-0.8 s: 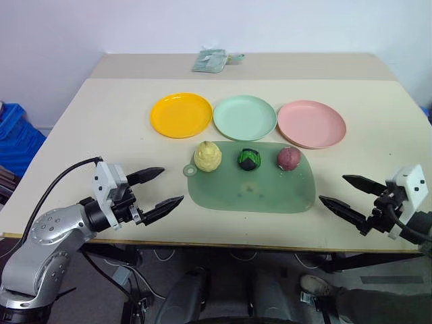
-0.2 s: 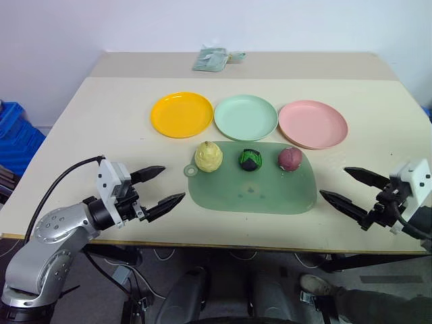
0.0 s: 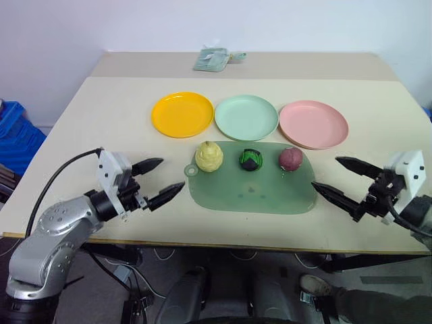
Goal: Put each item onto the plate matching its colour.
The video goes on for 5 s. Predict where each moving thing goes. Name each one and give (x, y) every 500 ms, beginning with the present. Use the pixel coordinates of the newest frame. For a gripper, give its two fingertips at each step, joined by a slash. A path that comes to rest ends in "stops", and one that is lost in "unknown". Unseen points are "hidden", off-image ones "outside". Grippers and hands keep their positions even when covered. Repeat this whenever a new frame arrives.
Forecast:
pale yellow ball: (209, 157) (209, 157) (209, 155) (183, 106) (177, 104) (180, 120) (172, 123) (168, 123) (167, 124) (164, 124) (163, 124)
green and black ball: (250, 160) (250, 160) (250, 160) (252, 160) (252, 159) (249, 158) (246, 158) (244, 158) (238, 138) (236, 111) (235, 112)
dark pink ball: (290, 159) (290, 159) (290, 159) (292, 159) (292, 159) (288, 157) (284, 157) (285, 156) (282, 155) stops
left gripper: (163, 159)/(185, 182) (189, 144)/(213, 156) (201, 145)/(223, 157) (175, 101)/(195, 105) (164, 95)/(186, 93) (175, 121)/(198, 127) (164, 161)/(183, 184) (152, 185)/(165, 218) (152, 185)/(166, 219) (154, 179)/(172, 210) (158, 179)/(177, 207)
right gripper: (335, 158)/(311, 182) (302, 142)/(283, 171) (302, 150)/(283, 179) (296, 142)/(275, 172) (290, 137)/(269, 167) (280, 134)/(261, 163) (261, 137)/(244, 163) (243, 145)/(234, 167) (239, 130)/(229, 146) (241, 104)/(228, 116) (252, 106)/(236, 120)

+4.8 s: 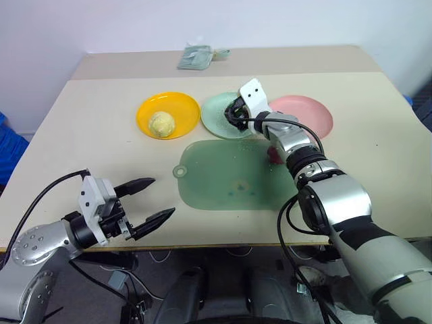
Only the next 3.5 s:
dark pink ball: (279, 154) (284, 157) (290, 160) (302, 166) (311, 174) (315, 155) (300, 119) (280, 119)
left gripper: (156, 180)/(175, 208) (162, 177)/(180, 206) (168, 174)/(184, 203) (173, 171)/(188, 201) (174, 172)/(189, 202) (174, 172)/(191, 201) (166, 164)/(187, 191) (154, 154)/(179, 178)
right gripper: (240, 101)/(226, 114) (268, 113)/(250, 128) (290, 127)/(269, 144) (291, 144)/(271, 160) (303, 157)/(283, 171) (310, 145)/(291, 154) (305, 103)/(286, 113) (296, 92)/(279, 104)

